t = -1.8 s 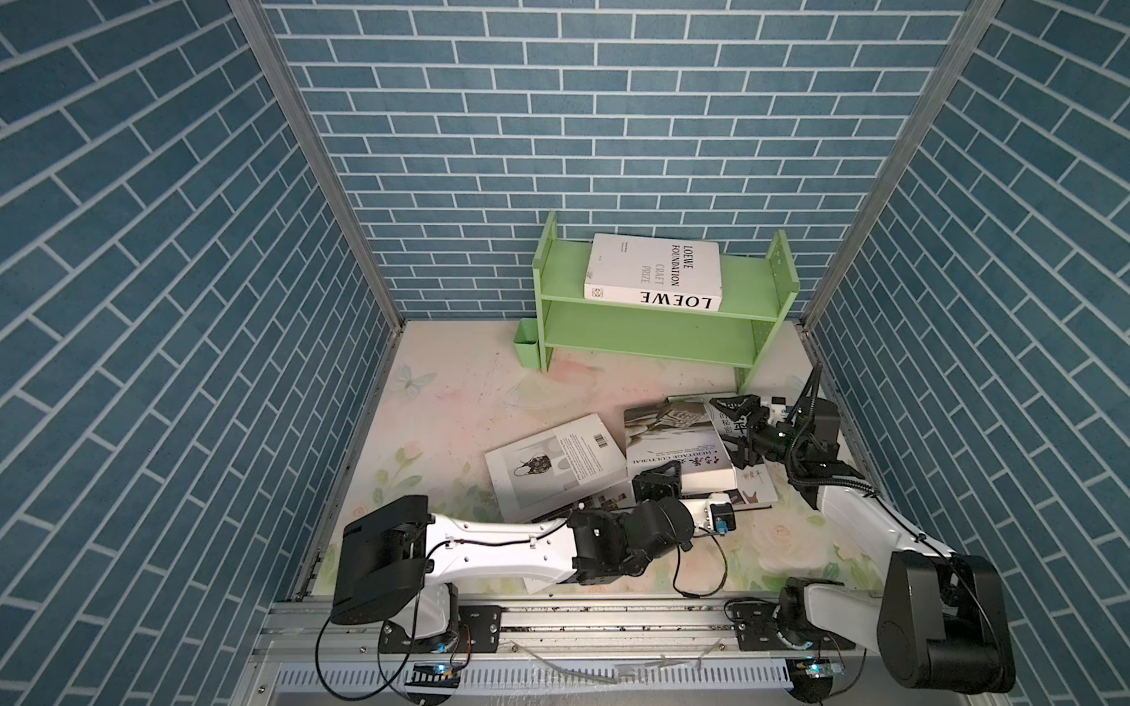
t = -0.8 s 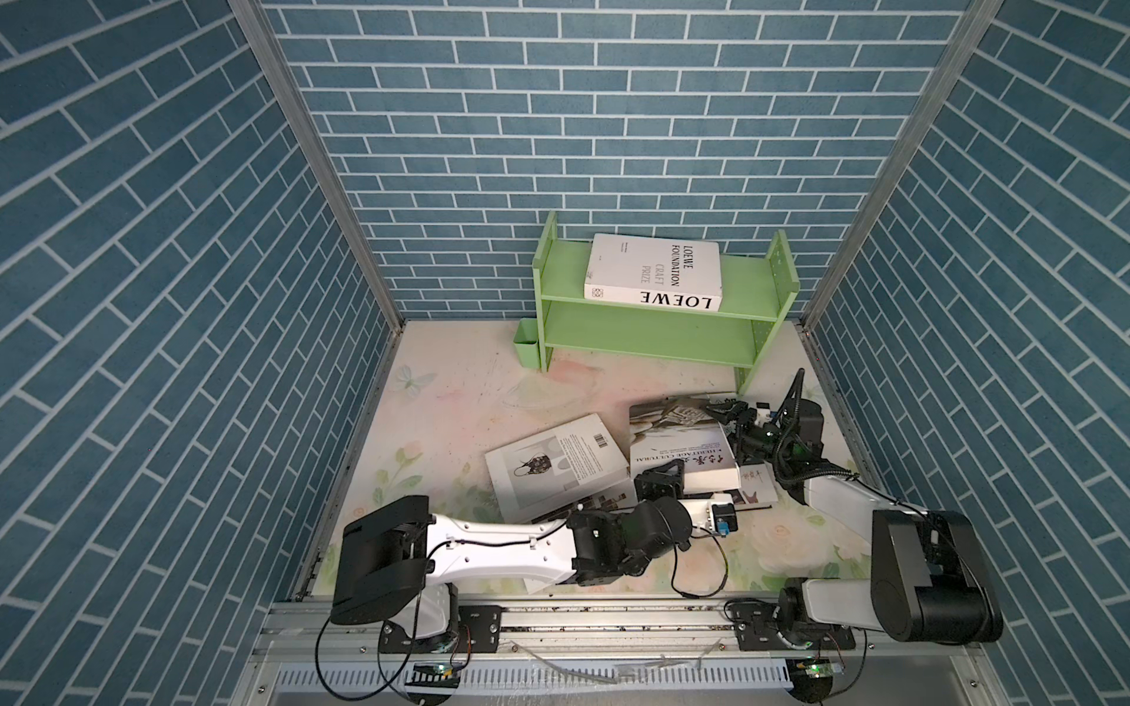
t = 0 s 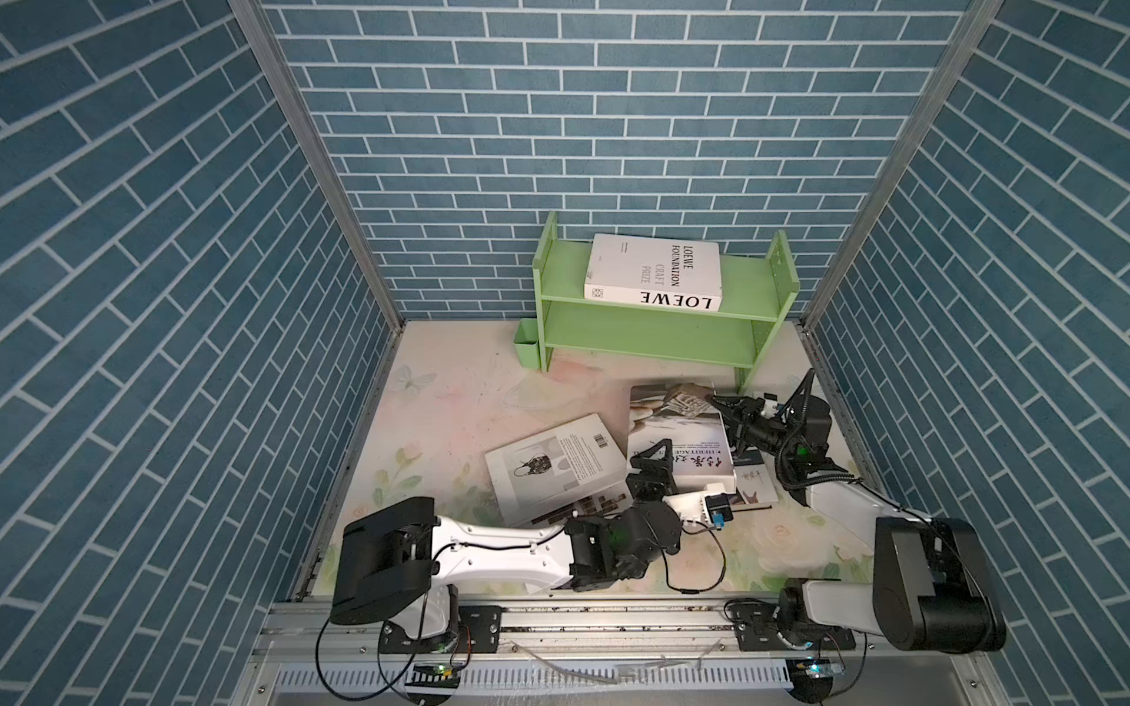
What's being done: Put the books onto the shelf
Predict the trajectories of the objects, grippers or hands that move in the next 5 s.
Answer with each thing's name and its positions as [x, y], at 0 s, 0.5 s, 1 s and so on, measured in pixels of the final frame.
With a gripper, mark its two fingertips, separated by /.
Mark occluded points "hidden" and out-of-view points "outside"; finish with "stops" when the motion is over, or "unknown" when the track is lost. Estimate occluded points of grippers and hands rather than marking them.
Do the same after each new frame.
thick Heritage Culture book: [680, 436] [678, 420] [718, 387] [750, 316] [734, 232] [707, 210] [687, 208] [676, 210] [663, 210] [639, 206] [659, 228]
robot's left gripper: [670, 442]/[682, 478] [578, 420]/[629, 454] [516, 418]/[575, 434] [544, 380]/[598, 396] [605, 316]/[637, 314] [639, 301]/[650, 278] [649, 279]/[652, 261] [649, 275]/[653, 265] [635, 275]/[640, 264] [604, 258]/[607, 245] [614, 280]/[616, 267]
robot's right gripper: [707, 398]/[704, 413] [721, 389]/[718, 404] [789, 365]/[788, 378] [833, 295]/[831, 309] [802, 216]/[797, 230] [769, 201]/[764, 215] [753, 202]/[746, 216] [745, 205]/[737, 220] [734, 210]/[730, 239] [761, 213]/[753, 238] [742, 235]/[736, 261]

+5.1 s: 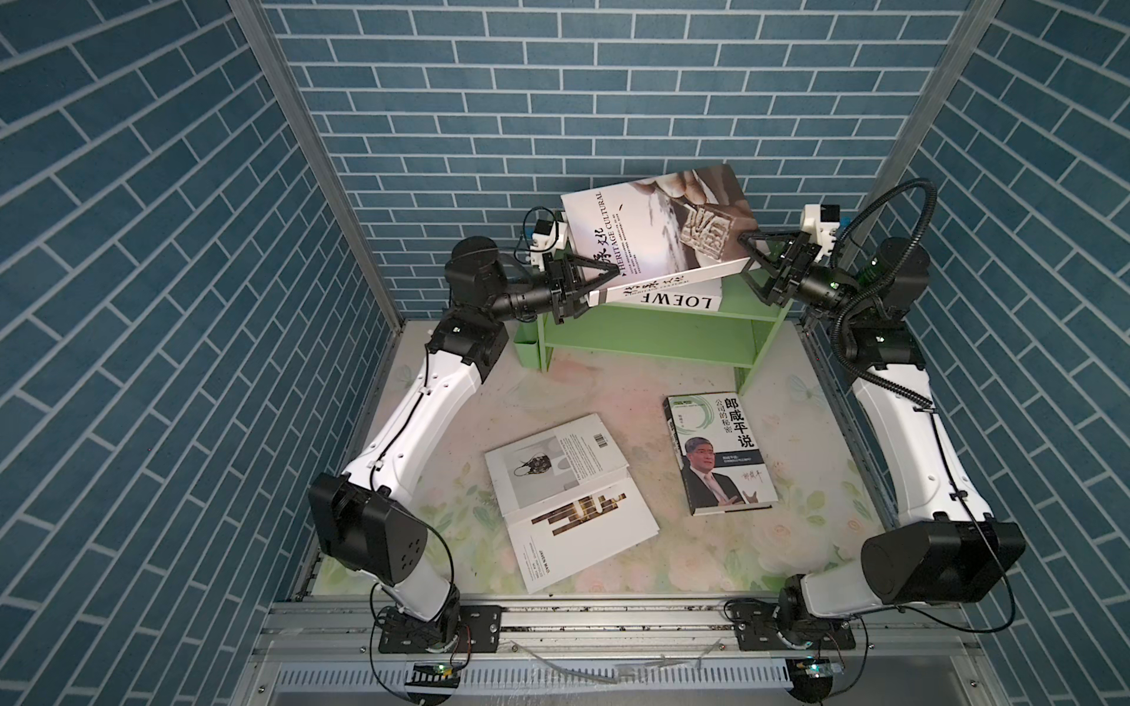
thick Heritage Culture book: [662, 231] [669, 231] [680, 229] [687, 231] [670, 240] [659, 240] [654, 240] [655, 245] [657, 251] [655, 261] [657, 263]
robot's left gripper: [615, 283]/[616, 270] [619, 281]/[620, 268] [608, 264]/[611, 241] [529, 255]/[546, 237] [526, 277]/[547, 260] [524, 284]/[544, 267] [519, 286]/[539, 268] [517, 288]/[536, 269] [518, 288]/[537, 269] [518, 291]/[538, 273] [552, 287]/[577, 273]
robot's right gripper: [741, 237]/[736, 261] [738, 247]/[735, 260] [743, 250]/[739, 263] [739, 254]/[738, 267] [714, 250]/[716, 264] [705, 247]/[707, 261] [698, 253]/[701, 267] [696, 251]/[705, 272] [700, 247]/[721, 276] [705, 258]/[735, 283] [697, 271]/[727, 292]

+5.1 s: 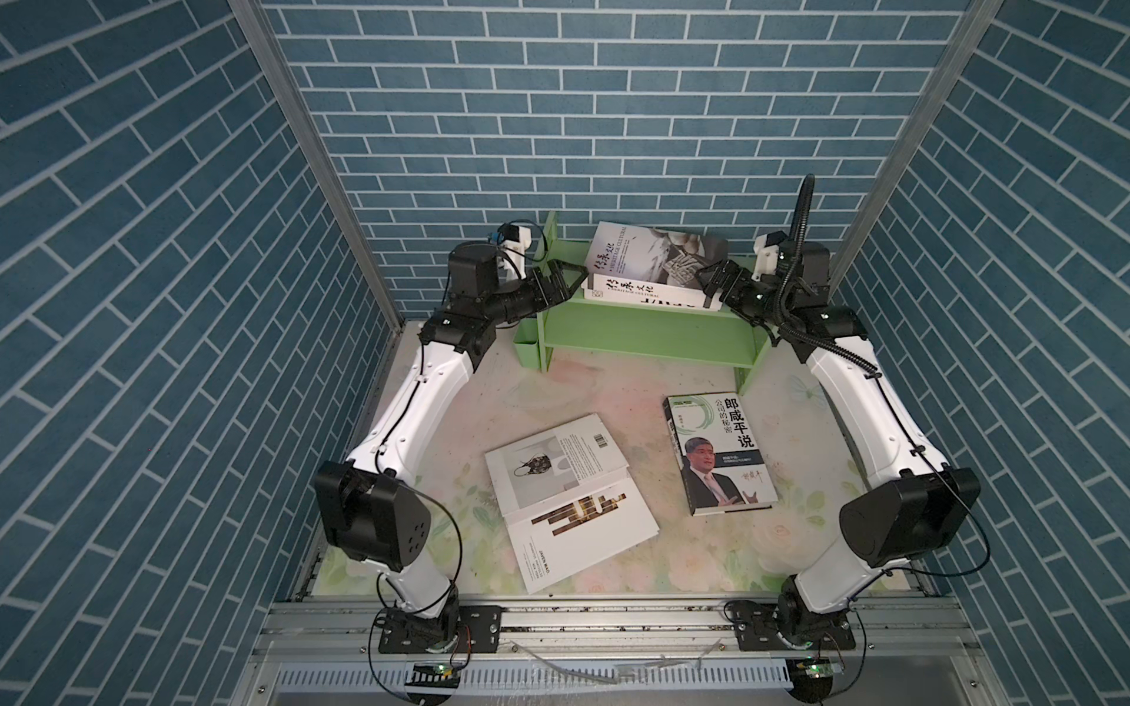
robot's left gripper: [558, 286]/[587, 272] [566, 276]/[597, 265] [577, 272]/[607, 261] [583, 272]/[612, 261] [584, 264]/[612, 253] [587, 269]/[616, 257] [591, 270]/[619, 259] [590, 270]/[619, 258] [589, 269]/[618, 258] [588, 269]/[616, 257] [573, 275]/[601, 261]

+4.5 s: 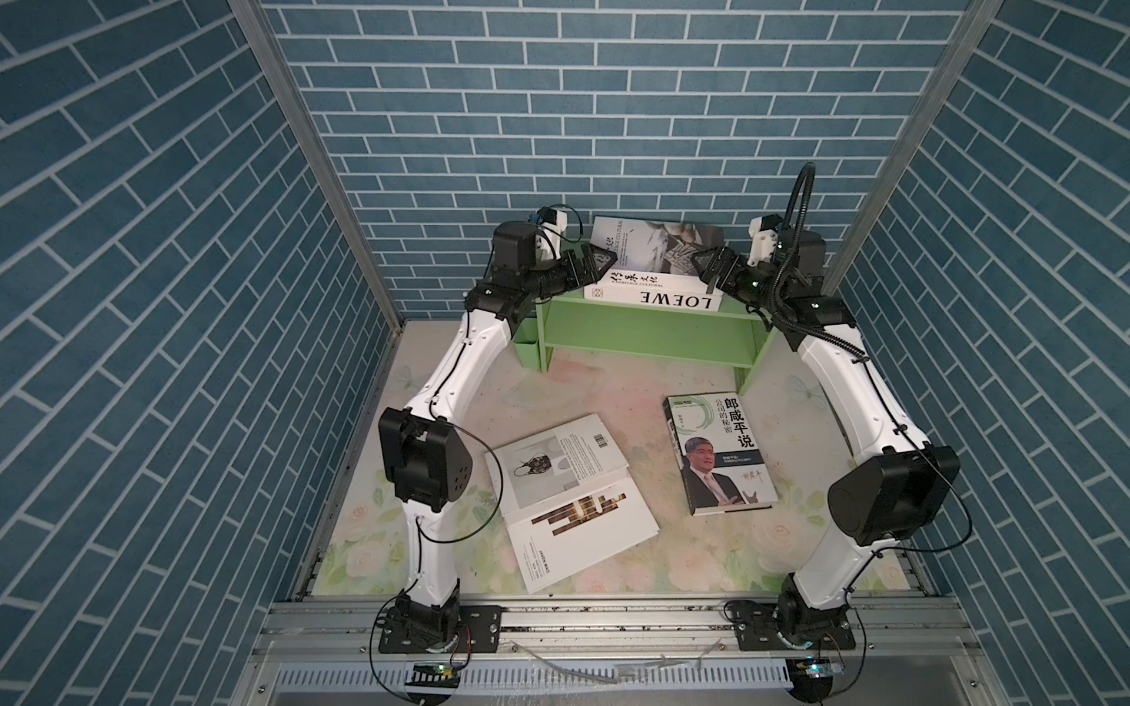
white La Dame aux camélias book: [579, 524] [579, 524] [579, 524] [579, 524] [579, 524] [579, 524] [582, 523] [585, 516] [591, 502] [604, 485] [598, 456]
grey book with small picture: [556, 466] [556, 466] [556, 466] [556, 466] [556, 466] [556, 466] [557, 464] [560, 458] [559, 449] [553, 434] [551, 436]
robot's left gripper: [588, 269]/[616, 257] [571, 275]/[599, 261] [550, 285]/[581, 273] [504, 383]/[542, 370] [486, 497]/[521, 471] [493, 542]/[520, 512] [509, 566]/[543, 540] [528, 548]/[562, 524] [534, 536]/[569, 513] [558, 523]/[595, 504] [548, 489]/[588, 474]
robot's right gripper: [691, 257]/[722, 274] [689, 268]/[721, 285] [707, 281]/[743, 298] [690, 353]/[724, 365] [645, 420]/[676, 431] [632, 485]/[665, 493] [627, 499]/[659, 506] [623, 510]/[654, 516] [630, 492]/[663, 497] [651, 458]/[687, 463] [641, 437]/[679, 442]

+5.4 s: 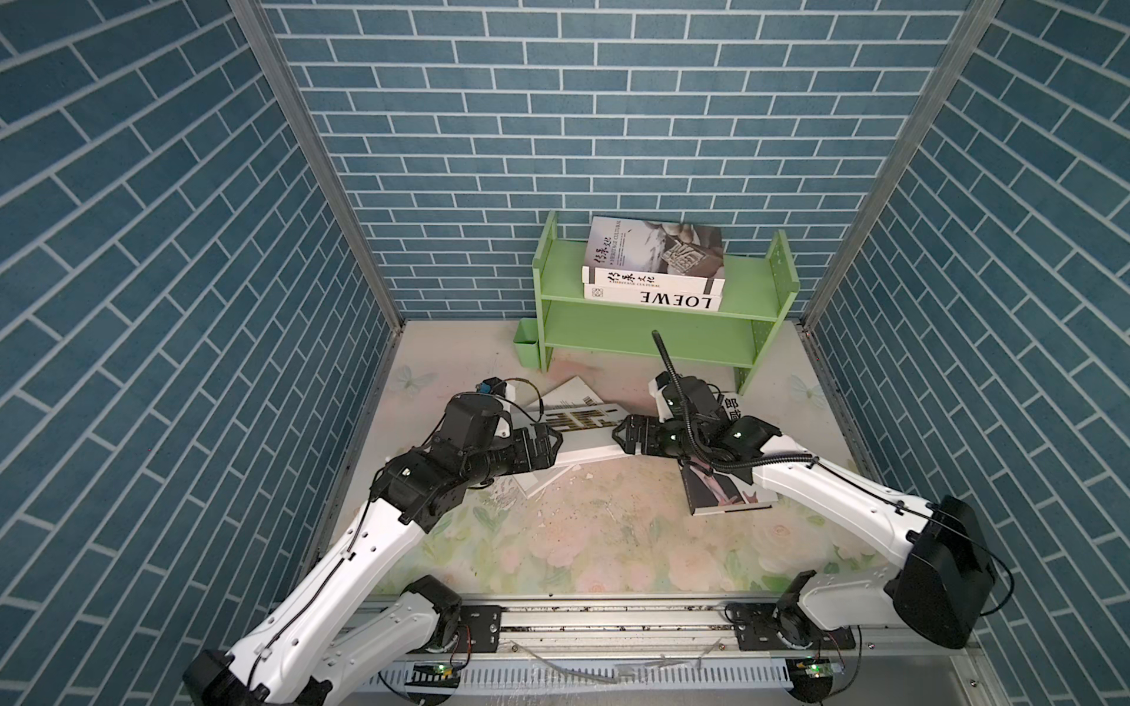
white La Dame aux camélias book: [572, 434] [564, 443] [558, 450] [559, 449] [559, 443] [553, 430] [554, 423] [560, 408] [565, 385] [564, 402] [561, 418]
robot's left gripper: [520, 447]/[564, 440] [482, 468]/[525, 453] [491, 480]/[523, 456] [500, 485]/[527, 458] [508, 468]/[529, 445] [512, 450]/[524, 431] [518, 440]/[523, 428] [521, 418]/[524, 408] [522, 400]/[523, 388] [530, 412]/[530, 400] [527, 434]/[527, 420]
robot's right gripper: [613, 435]/[650, 439] [589, 444]/[625, 445] [599, 430]/[631, 437] [589, 439]/[616, 448] [589, 442]/[612, 453] [589, 431]/[609, 444] [589, 429]/[609, 443] [605, 416]/[633, 423] [649, 414]/[689, 409] [634, 434]/[672, 407] [599, 448]/[627, 407]

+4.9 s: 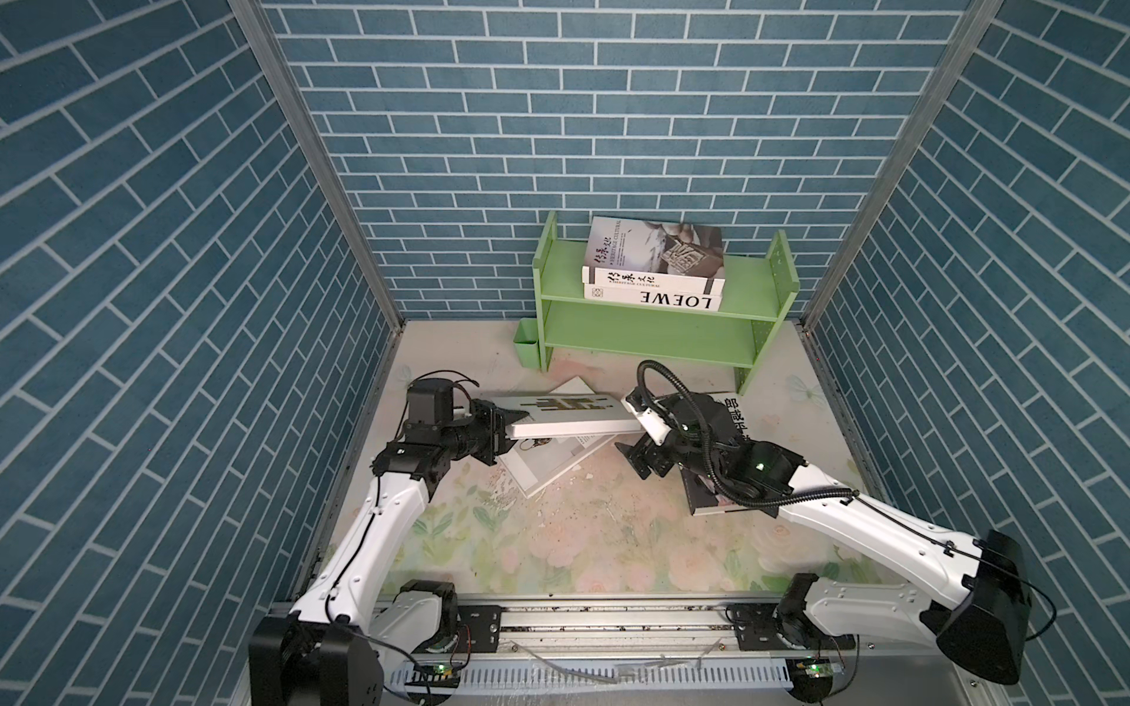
white La Dame aux camélias book: [563, 415] [554, 427] [554, 429] [559, 427] [565, 425] [571, 420] [594, 390] [610, 390] [615, 369] [619, 347] [624, 338]
robot's left gripper: [528, 427]/[529, 414] [527, 435]/[528, 421] [527, 436]/[528, 422] [525, 433]/[529, 409] [516, 424]/[520, 387] [477, 410]/[482, 372] [462, 404]/[479, 372] [472, 403]/[492, 377] [518, 392]/[539, 380] [558, 357]/[568, 351] [575, 328]/[579, 325]
robot's right gripper: [617, 445]/[649, 408] [573, 459]/[594, 413] [562, 456]/[576, 415] [566, 445]/[573, 422] [568, 437]/[573, 423] [567, 434]/[573, 420] [588, 403]/[596, 391] [601, 387]/[611, 377] [627, 346]/[636, 341] [650, 318]/[654, 318] [658, 310]/[658, 313]

